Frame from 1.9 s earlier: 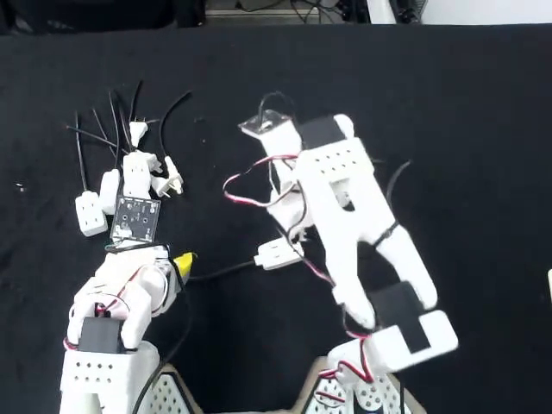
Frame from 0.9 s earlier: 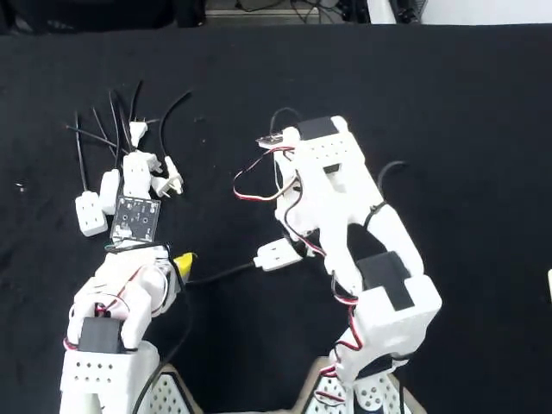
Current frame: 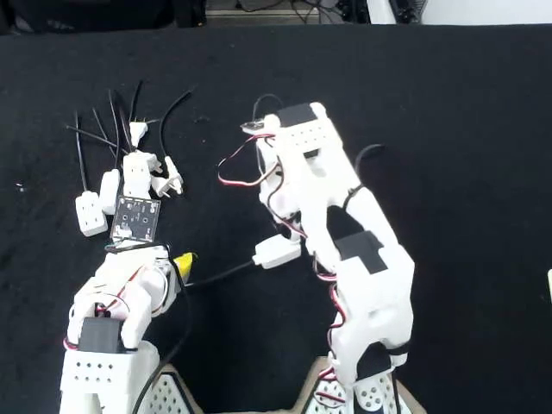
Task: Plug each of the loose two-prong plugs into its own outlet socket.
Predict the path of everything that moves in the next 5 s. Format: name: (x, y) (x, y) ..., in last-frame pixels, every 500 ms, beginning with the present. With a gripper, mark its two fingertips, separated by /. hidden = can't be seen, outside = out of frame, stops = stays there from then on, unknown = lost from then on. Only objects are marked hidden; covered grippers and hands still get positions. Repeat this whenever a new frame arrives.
white outlet socket with black cord: (277, 251) (268, 258) (269, 259) (269, 260) (270, 260) (270, 260) (271, 260) (271, 260) (264, 264) (255, 269) (248, 273)
right gripper: (287, 233)/(298, 228) (281, 243)/(292, 237) (281, 244)/(293, 238) (282, 244)/(293, 238) (282, 245)/(293, 239) (284, 245)/(295, 239) (285, 246)/(296, 240) (283, 244)/(294, 238) (274, 248)/(285, 242) (264, 255)/(275, 247) (256, 260)/(266, 252)

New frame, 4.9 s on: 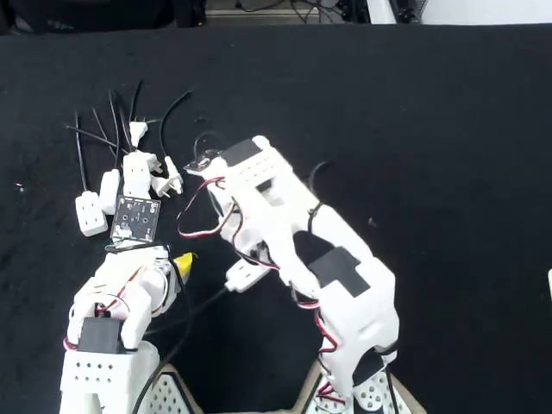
white outlet socket with black cord: (248, 273) (248, 273) (248, 273) hidden hidden (459, 172) (493, 162) hidden hidden (495, 182) (495, 182)
left gripper: (193, 255)/(185, 264) (177, 249)/(168, 256) (151, 240)/(143, 246) (110, 226)/(103, 232) (110, 226)/(103, 232) (110, 226)/(103, 232) (110, 226)/(103, 232) (110, 225)/(102, 231) (104, 217)/(97, 223) (97, 197)/(88, 203) (114, 170)/(97, 176)
right gripper: (256, 260)/(267, 252) (255, 262)/(265, 253) (250, 272)/(259, 260) (241, 291)/(248, 278) (331, 236)/(340, 229) (459, 179)/(472, 182) (487, 166)/(504, 173) (469, 142)/(503, 154) (423, 120)/(468, 127) (335, 201)/(373, 191) (300, 246)/(334, 231)

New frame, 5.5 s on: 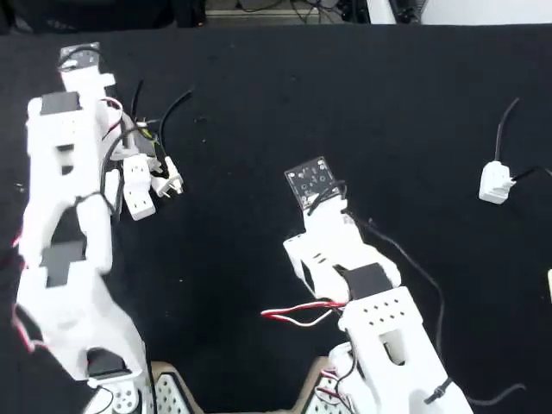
white outlet socket with black cord: (135, 171) (135, 173) (118, 168) (146, 215) (174, 262) (203, 268) (232, 264) (261, 260) (261, 260) (239, 274) (220, 289)
left gripper: (155, 140)/(123, 145) (155, 152)/(130, 154) (130, 143)/(119, 145) (149, 188)/(135, 188) (168, 233)/(152, 231) (189, 243)/(172, 240) (210, 245)/(194, 240) (232, 247)/(216, 240) (239, 220)/(227, 223) (221, 214)/(210, 219) (199, 226)/(187, 229)
right gripper: (298, 256)/(333, 241) (298, 256)/(333, 241) (298, 256)/(333, 241) (314, 247)/(349, 237) (329, 238)/(365, 232) (335, 236)/(371, 231) (338, 235)/(375, 232) (342, 234)/(379, 232) (342, 234)/(379, 232) (342, 234)/(379, 232) (326, 242)/(361, 235)

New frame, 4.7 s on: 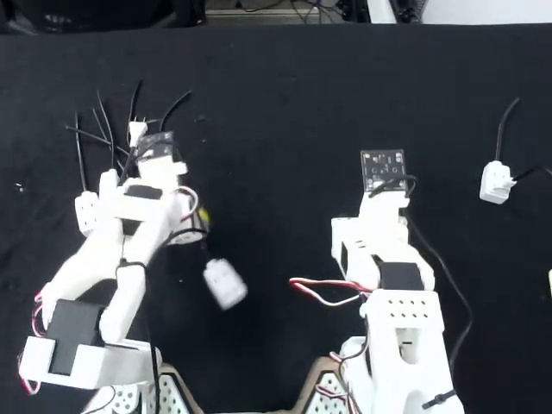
white outlet socket with black cord: (224, 284) (216, 293) (222, 292) (275, 260) (271, 264) (266, 268) (261, 273) stops
left gripper: (207, 217)/(196, 220) (194, 231)/(181, 235) (211, 296)/(201, 296) (272, 274)/(261, 278) (243, 254)/(224, 263) (214, 234)/(186, 248) (185, 214)/(148, 233) (192, 197)/(159, 206) (199, 179)/(169, 179) (199, 175)/(171, 180) (186, 173)/(171, 177)
right gripper: (342, 234)/(379, 232) (315, 248)/(349, 237) (336, 234)/(372, 229) (351, 231)/(388, 229) stops

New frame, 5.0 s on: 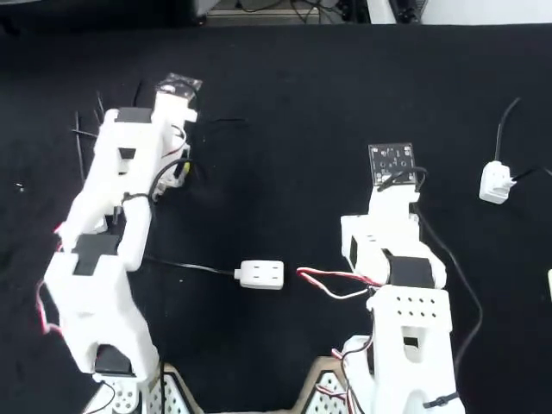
white two-prong plug with black cord: (172, 180) hidden hidden (306, 258) hidden hidden hidden hidden hidden hidden hidden
left gripper: (186, 173)/(171, 177) (222, 212)/(211, 213) (300, 257)/(281, 254) (287, 251)/(263, 245) (237, 244)/(216, 240) (206, 254)/(188, 253) (176, 265)/(160, 265) (175, 249)/(161, 253) (180, 231)/(169, 239) (191, 234)/(181, 242) (194, 240)/(184, 246)
right gripper: (351, 231)/(388, 229) (385, 236)/(422, 241) (427, 260)/(462, 274) (401, 268)/(436, 275) (359, 265)/(387, 260) (333, 267)/(349, 254) (308, 269)/(310, 248) (272, 272)/(279, 258) (243, 267)/(251, 257) (237, 271)/(245, 260) (243, 277)/(251, 267)

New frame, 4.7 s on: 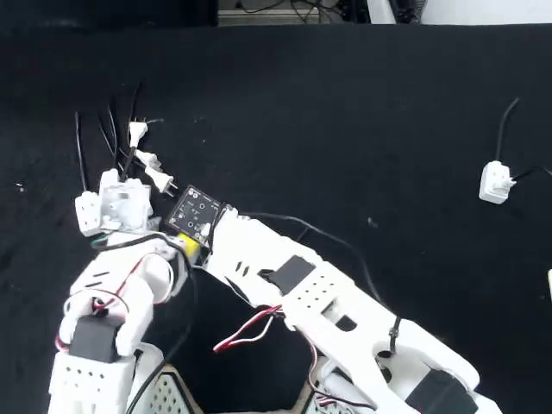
white outlet socket with black cord: hidden hidden hidden hidden hidden hidden (260, 274) (260, 277) (260, 277) (261, 258) (260, 254)
left gripper: (197, 241)/(186, 248) (192, 238)/(182, 246) (193, 241)/(182, 249) (179, 224)/(169, 234) (184, 231)/(175, 240) (191, 238)/(181, 246) (176, 233)/(167, 243) (166, 236)/(158, 246) (167, 246)/(159, 254) stops
right gripper: (240, 275)/(248, 265) (245, 278)/(253, 268) (246, 280)/(254, 270) (246, 280)/(253, 270) (246, 281)/(254, 271) (246, 281)/(254, 271) (253, 276)/(261, 266) (262, 278)/(271, 268) (269, 280)/(279, 270) (280, 254)/(290, 247) (285, 233)/(297, 227)

